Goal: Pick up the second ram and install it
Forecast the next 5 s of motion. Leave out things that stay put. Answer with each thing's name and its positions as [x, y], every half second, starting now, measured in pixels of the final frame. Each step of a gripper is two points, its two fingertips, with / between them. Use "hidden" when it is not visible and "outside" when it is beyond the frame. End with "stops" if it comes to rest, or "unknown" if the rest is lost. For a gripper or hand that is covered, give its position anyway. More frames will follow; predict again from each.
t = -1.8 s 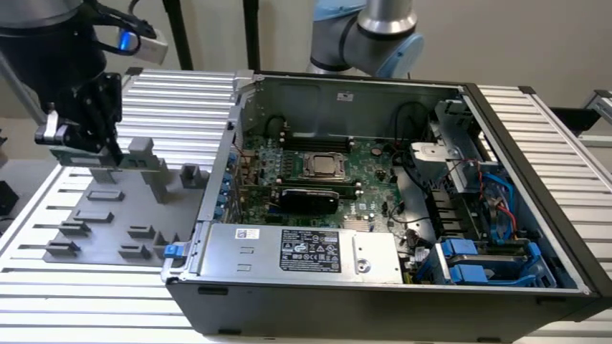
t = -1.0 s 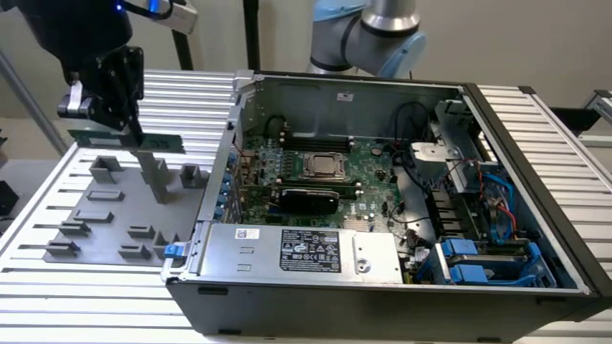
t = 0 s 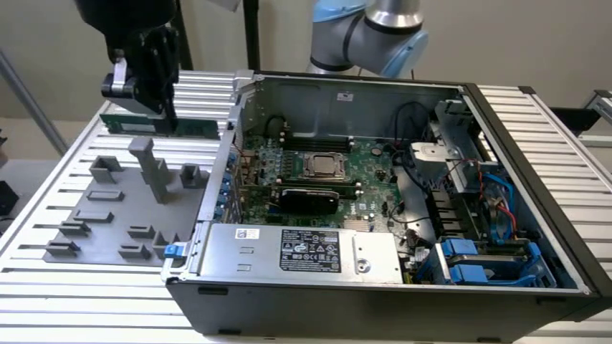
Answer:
green RAM stick: [160, 126] [180, 124] [200, 123] [221, 123] [239, 123] [260, 122] [278, 120] [292, 119] [304, 118] [310, 117] [315, 115]
gripper: [199, 125]/[199, 125] [219, 120]/[219, 120] [239, 118]/[239, 118] [258, 116]/[258, 116] [276, 114]/[276, 114] [293, 111]/[293, 111] [307, 108]/[307, 108] [316, 106]/[316, 106] [323, 104]/[323, 104] [326, 102]/[326, 102] [325, 100]/[325, 100]

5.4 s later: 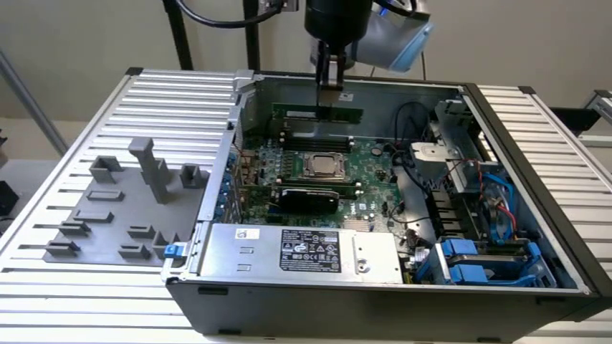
green RAM stick: [318, 114] [321, 115] [323, 116] [323, 117] [323, 118] [323, 118] [323, 118] [322, 121] [321, 125] [321, 131] [321, 136]
gripper: [325, 98]/[325, 98] [326, 99]/[326, 99] [327, 101]/[327, 101] [327, 101]/[327, 101] [327, 101]/[327, 101] [327, 101]/[327, 101] [327, 101]/[327, 101] [327, 104]/[327, 104] [326, 109]/[326, 109] [326, 115]/[326, 115] [326, 121]/[326, 121]

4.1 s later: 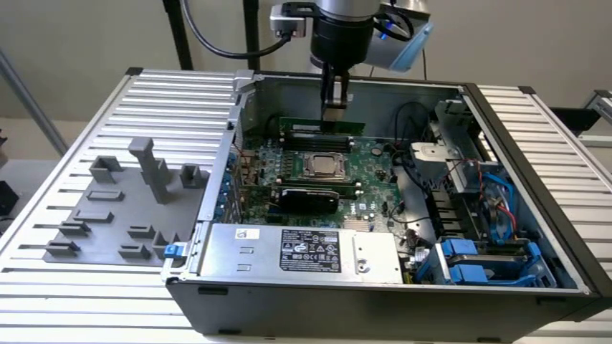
green RAM stick: [321, 126] [321, 132] [321, 137] [320, 143] [321, 149] [322, 155] [322, 159] [322, 163] [321, 167] [321, 172] [320, 175]
gripper: [326, 110]/[326, 110] [326, 116]/[326, 116] [326, 122]/[326, 122] [325, 127]/[325, 127] [325, 132]/[325, 132] [327, 138]/[327, 138] [326, 142]/[326, 142] [325, 145]/[325, 145] [324, 149]/[324, 149] [324, 152]/[324, 152] [323, 156]/[323, 156]

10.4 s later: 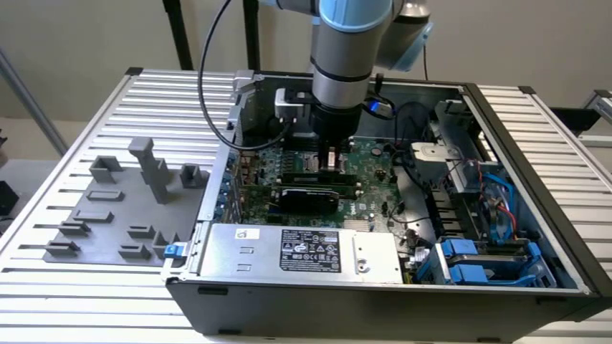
gripper: [320, 160]/[320, 160] [320, 161]/[320, 161] [316, 144]/[326, 172] [317, 137]/[328, 170] [317, 133]/[328, 165] [321, 152]/[321, 152] [321, 152]/[321, 152] [321, 152]/[321, 152] [321, 153]/[321, 153] [320, 154]/[320, 154] [319, 157]/[319, 157]

